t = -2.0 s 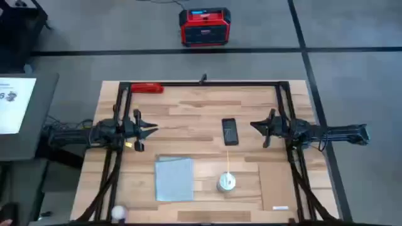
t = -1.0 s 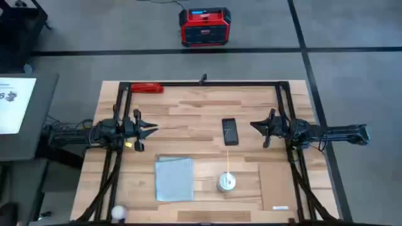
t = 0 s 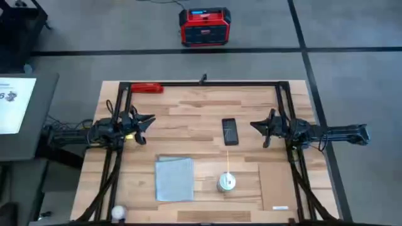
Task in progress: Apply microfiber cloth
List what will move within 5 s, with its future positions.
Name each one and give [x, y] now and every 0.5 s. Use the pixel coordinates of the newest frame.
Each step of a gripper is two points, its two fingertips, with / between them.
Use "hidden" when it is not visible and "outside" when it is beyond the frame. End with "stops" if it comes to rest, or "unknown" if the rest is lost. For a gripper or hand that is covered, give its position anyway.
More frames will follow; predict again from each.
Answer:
left gripper: [155, 115]/[156, 118] [159, 115]/[159, 118] [162, 115]/[163, 118] [169, 112]/[170, 114] [202, 115]/[202, 117] [206, 117]/[206, 119] [210, 119]/[210, 121] [215, 120]/[215, 122] [222, 122]/[221, 126] [227, 124]/[224, 131] [228, 127]/[225, 134]

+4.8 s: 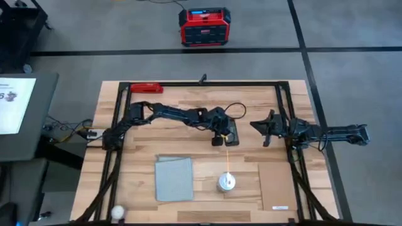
black smartphone: [231, 132] [229, 132] [229, 132] [221, 134] [216, 134] stops
left gripper: [229, 127]/[225, 134] [228, 127]/[225, 134] [227, 127]/[224, 134] [222, 130]/[219, 136] [213, 126]/[211, 132] [201, 129]/[199, 133] [197, 130]/[195, 134] [197, 130]/[195, 133] [201, 129]/[199, 132] [209, 129]/[207, 132] [207, 131]/[206, 134]
right gripper: [249, 122]/[249, 124] [249, 122]/[249, 124] [249, 122]/[249, 124] [249, 123]/[249, 125] [249, 126]/[249, 128] [246, 126]/[246, 128] [237, 126]/[237, 128] [228, 126]/[228, 130] [221, 126]/[221, 135] [220, 127]/[219, 136] [219, 126]/[218, 136]

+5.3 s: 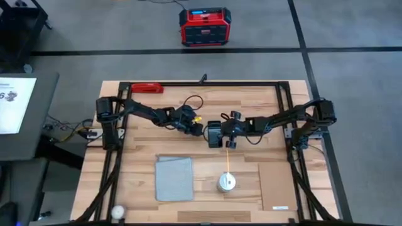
black smartphone: [215, 134] [212, 134] [210, 134] [206, 139] [203, 139] [199, 139] [199, 137] [197, 134] stops
left gripper: [207, 132]/[205, 135] [205, 132]/[204, 135] [203, 132]/[202, 136] [203, 132]/[202, 136] [202, 132]/[201, 136] [201, 133]/[199, 137] [200, 132]/[198, 135] [196, 128]/[194, 132] stops
right gripper: [218, 126]/[217, 136] [214, 126]/[213, 134] [210, 127]/[209, 133] [208, 131]/[208, 137] [206, 132]/[206, 138] [204, 134]/[203, 139] [204, 133]/[203, 138] [207, 130]/[207, 134] stops

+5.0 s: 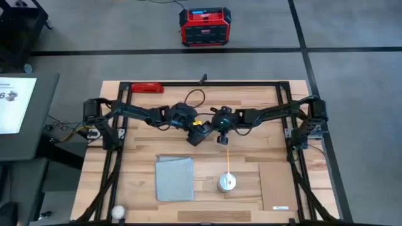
black smartphone: [200, 134] [200, 134] [195, 127] [193, 124] [191, 121] [190, 118] [190, 117] [190, 117] [191, 122] stops
left gripper: [198, 129]/[196, 132] [198, 129]/[196, 132] [193, 124]/[191, 127] [190, 121]/[189, 125] [188, 118]/[187, 122] [187, 115]/[186, 119] [187, 116]/[186, 120] [187, 116]/[186, 119] [190, 119]/[189, 122] [191, 121]/[190, 124] [193, 120]/[192, 123]
right gripper: [208, 127]/[208, 131] [208, 127]/[208, 131] [204, 121]/[204, 124] [200, 120]/[200, 124] [197, 120]/[197, 124] [196, 122]/[196, 125] [196, 118]/[196, 122] [195, 116]/[195, 119] [198, 116]/[198, 120] [199, 116]/[199, 122] [202, 112]/[202, 117]

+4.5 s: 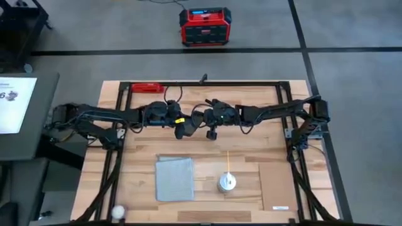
black smartphone: [192, 123] [192, 123] [193, 122] [194, 122] [193, 120] [192, 119] [197, 118] [204, 119] [207, 118] [210, 117] [213, 118]
left gripper: [191, 121]/[190, 124] [193, 120]/[192, 123] [195, 120]/[195, 123] [197, 120]/[197, 122] [196, 118]/[196, 121] [195, 117]/[195, 120] [201, 117]/[201, 119] [209, 118]/[209, 120] [212, 117]/[212, 119] [215, 116]/[215, 118] [218, 117]/[218, 120]
right gripper: [199, 116]/[199, 122] [202, 112]/[202, 117] [206, 107]/[206, 111] [209, 102]/[209, 106] [225, 114]/[225, 117] [240, 126]/[240, 128] [239, 142]/[239, 144] [239, 156]/[239, 158] [236, 161]/[236, 163] [231, 169]/[232, 170] [228, 172]/[230, 174]

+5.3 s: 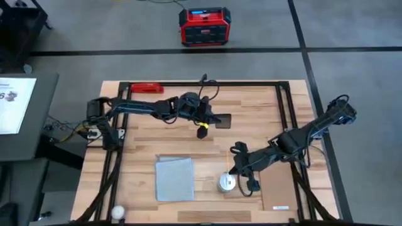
black smartphone: [216, 121] [216, 121] [216, 123] [217, 124] [216, 124] [213, 125] [211, 126] [205, 130] [203, 129] stops
left gripper: [221, 120]/[221, 122] [221, 120]/[221, 123] [221, 123]/[221, 125] [222, 123]/[222, 126] [221, 123]/[221, 126] [216, 124]/[216, 127] [214, 125]/[214, 127] [209, 129]/[209, 131] [207, 128]/[207, 130] stops

